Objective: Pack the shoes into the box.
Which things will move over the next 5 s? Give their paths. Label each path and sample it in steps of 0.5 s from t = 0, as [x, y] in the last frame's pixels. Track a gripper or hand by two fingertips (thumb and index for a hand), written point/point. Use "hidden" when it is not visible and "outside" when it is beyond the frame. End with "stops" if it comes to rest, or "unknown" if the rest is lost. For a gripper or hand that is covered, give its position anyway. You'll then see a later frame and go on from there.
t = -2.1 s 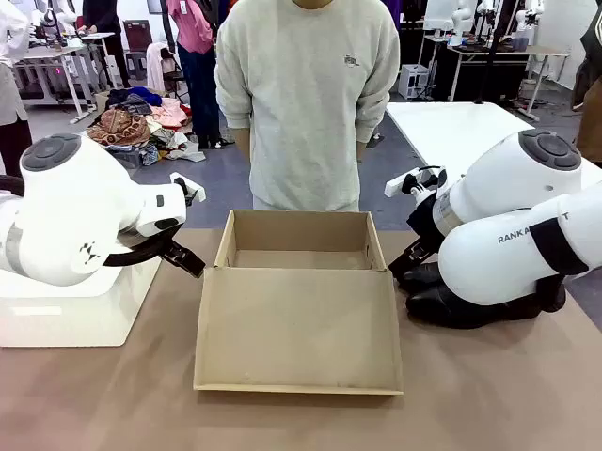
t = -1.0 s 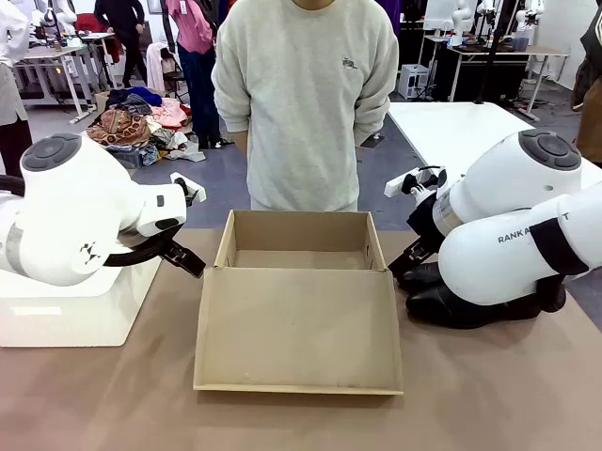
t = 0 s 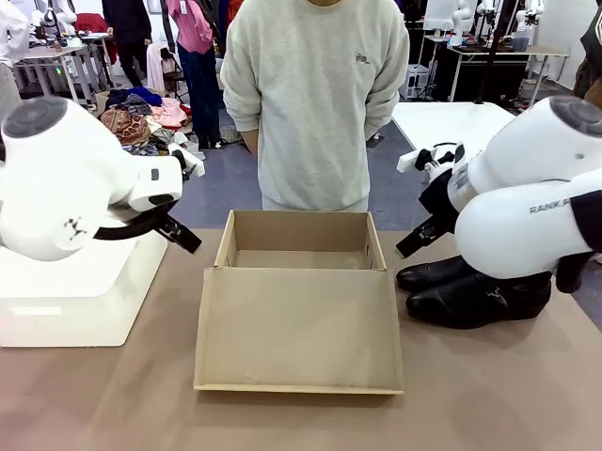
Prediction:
white tissue paper: [64, 257] [64, 257] [64, 257] [64, 257] [64, 257] [64, 257] [71, 243] [123, 170] [240, 113] [287, 153] [293, 232]
hand on the left: outside outside outside outside [233, 206]/[227, 211] [120, 197]/[99, 194] [80, 231]/[50, 228] [135, 98]/[122, 92] [199, 77]/[195, 65] [229, 169]/[217, 165] [231, 250]/[216, 243]
hand on the right: outside outside outside outside outside [371, 216]/[374, 223] [370, 213]/[378, 223] [349, 192]/[356, 215] [299, 138]/[282, 179] [370, 150]/[364, 167] [350, 134]/[339, 139]
robot's left gripper: [198, 251]/[164, 228] [192, 217]/[156, 193] [187, 203]/[157, 175] [169, 194]/[153, 167] [166, 174]/[154, 150] [164, 170]/[151, 146] stops
robot's right gripper: [434, 233]/[403, 254] [447, 207]/[414, 229] [450, 185]/[423, 211] [456, 173]/[440, 200] [458, 164]/[446, 189] [456, 157]/[445, 183] [457, 157]/[446, 182] [458, 156]/[449, 182] [489, 145]/[493, 174] [513, 147]/[525, 180] [522, 142]/[532, 177]

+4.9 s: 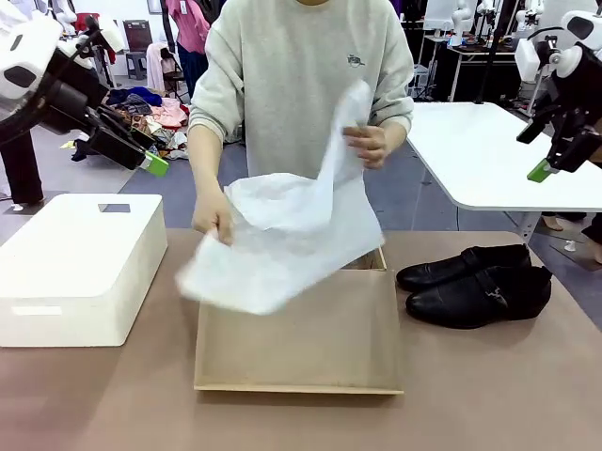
white tissue paper: [290, 228] [307, 246] [309, 278] [306, 292] [304, 298] stops
hand on the left: [229, 243]/[214, 237] [241, 276]/[226, 270] [257, 256]/[232, 257] [292, 200]/[279, 214] [374, 282]/[361, 321] [372, 297]/[366, 334] [346, 309]/[335, 347] [312, 276]/[299, 321] [291, 219]/[280, 252] [278, 203]/[277, 219] [269, 192]/[264, 205]
hand on the right: [353, 130]/[343, 132] [337, 151]/[324, 167] [309, 165]/[297, 179] [294, 244]/[284, 262] [324, 240]/[327, 257] [313, 237]/[321, 257] [296, 248]/[308, 266] [311, 258]/[325, 270] [317, 221]/[324, 245] [323, 200]/[326, 223] [340, 202]/[343, 214]
robot's right gripper: [523, 143]/[533, 178] [522, 143]/[532, 178] [521, 147]/[532, 182] [529, 160]/[545, 195] [523, 186]/[540, 218] [520, 189]/[537, 219] [520, 188]/[537, 219] [507, 198]/[522, 226] [494, 211]/[508, 239] [486, 224]/[500, 251] [487, 232]/[501, 258]

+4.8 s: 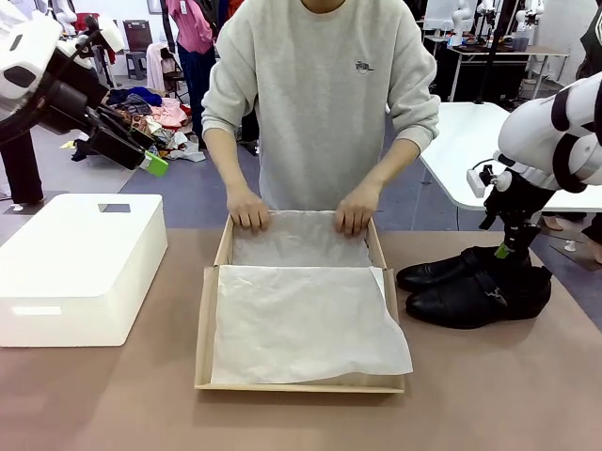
black leather shoe: [468, 269] [468, 269] [468, 269] [469, 269] [469, 269] [476, 250] [483, 220] [464, 199] [455, 192] [454, 194] [415, 183]
hand on the left: [269, 212]/[265, 229] [270, 163]/[262, 169] [267, 189]/[262, 196] [267, 205]/[262, 212] [274, 197]/[271, 205] outside outside outside outside outside outside
hand on the right: [336, 215]/[338, 231] [346, 183]/[351, 188] [384, 214]/[390, 217] [390, 226]/[397, 230] [380, 203]/[379, 212] outside outside outside outside outside outside
robot's right gripper: [486, 229]/[500, 255] [486, 237]/[500, 263] [484, 245]/[498, 269] [487, 255]/[493, 266] [489, 258]/[490, 259] [495, 240]/[496, 241] [504, 205]/[504, 206] [489, 176]/[489, 177] [478, 176]/[478, 177] [476, 178]/[477, 178] [442, 168]/[442, 169]

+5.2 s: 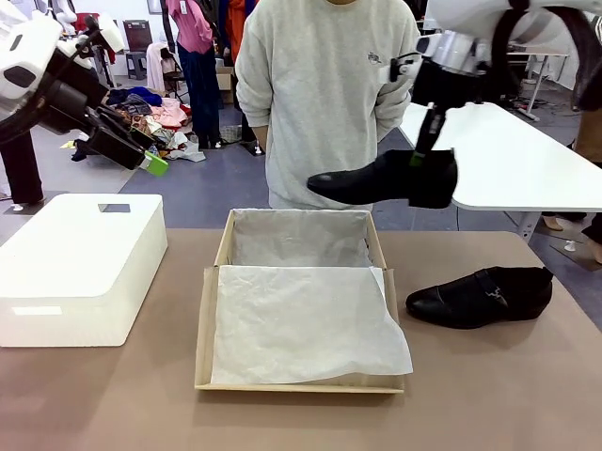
black leather shoe: [389, 180] [344, 191] [331, 202] [326, 209] [316, 222] [308, 236] [303, 248] [304, 253] [307, 257] stops
robot's right gripper: [416, 167]/[416, 168] [367, 174]/[366, 175] [355, 190]/[355, 190] [354, 191]/[354, 192] [337, 209]/[336, 210] [329, 223]/[329, 223] [327, 236]/[327, 237] [325, 235]/[324, 239] [327, 221]/[326, 234] [332, 203]/[331, 220] [351, 187]/[352, 203]

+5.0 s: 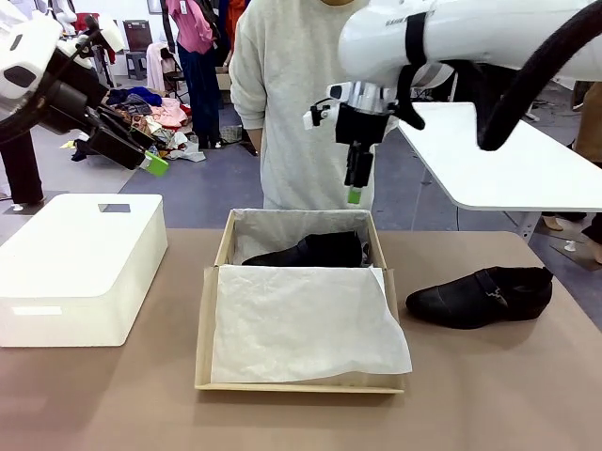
black leather shoe: [307, 257] [307, 257] [307, 257] [305, 251] [302, 241] [301, 225] [301, 222] [300, 240] [300, 247] stops
hand on the left: outside [262, 207]/[257, 216] [274, 207]/[268, 217] [278, 202]/[274, 213] [278, 193]/[277, 205] [292, 177]/[291, 202] [310, 200]/[305, 242] [313, 214]/[313, 238] [300, 225]/[299, 248] [304, 222]/[295, 253] [243, 185]/[223, 198]
hand on the right: outside [373, 223]/[377, 228] [340, 218]/[339, 230] [326, 216]/[323, 228] [325, 215]/[321, 224] [316, 203]/[316, 213] [310, 199]/[312, 214] [320, 224]/[315, 245] [321, 231]/[315, 250] [326, 228]/[317, 250] [369, 200]/[355, 201]
robot's right gripper: [351, 187]/[352, 203] [409, 182]/[419, 201] [450, 199]/[460, 220] [456, 204]/[467, 226] [455, 204]/[466, 226] [474, 211]/[486, 233] [500, 227]/[513, 251] [504, 239]/[517, 265] [507, 245]/[520, 271] [505, 252]/[519, 278] [502, 259]/[516, 285]

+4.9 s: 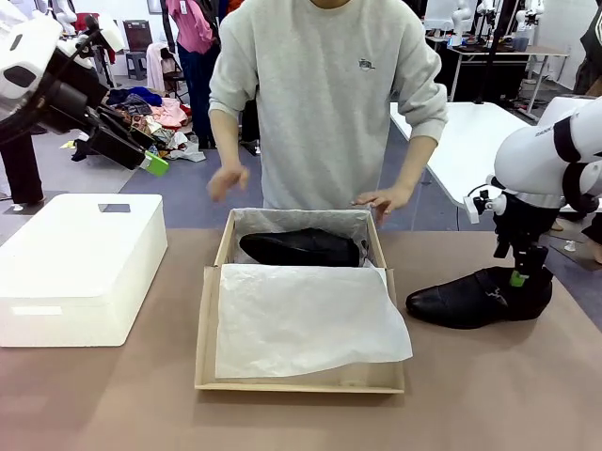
white tissue paper: [306, 294] [306, 274] [306, 294] stops
black leather shoe: [483, 298] [483, 298] [483, 298] [484, 299] [488, 287] [492, 272] [495, 259] [495, 253] [488, 241] [465, 211] [442, 189]
hand on the left: [244, 186]/[221, 199] [240, 181]/[230, 194] [276, 213]/[262, 237] [289, 239]/[275, 260] [285, 231]/[275, 246] [279, 215]/[272, 225] [275, 202]/[270, 208] outside outside outside outside
hand on the right: [368, 205]/[354, 203] [372, 183]/[362, 195] [332, 213]/[326, 227] [319, 246]/[331, 260] [339, 244]/[352, 255] [365, 234]/[374, 241] [386, 225]/[391, 230] outside outside outside outside
robot's right gripper: [502, 258]/[516, 284] [502, 266]/[515, 291] [500, 274]/[511, 295] [504, 283]/[508, 291] [508, 287]/[509, 289] [512, 276]/[513, 277] [523, 254]/[523, 254] [524, 248]/[524, 249] [520, 246]/[520, 247] [495, 216]/[493, 215] [467, 193]/[464, 192]

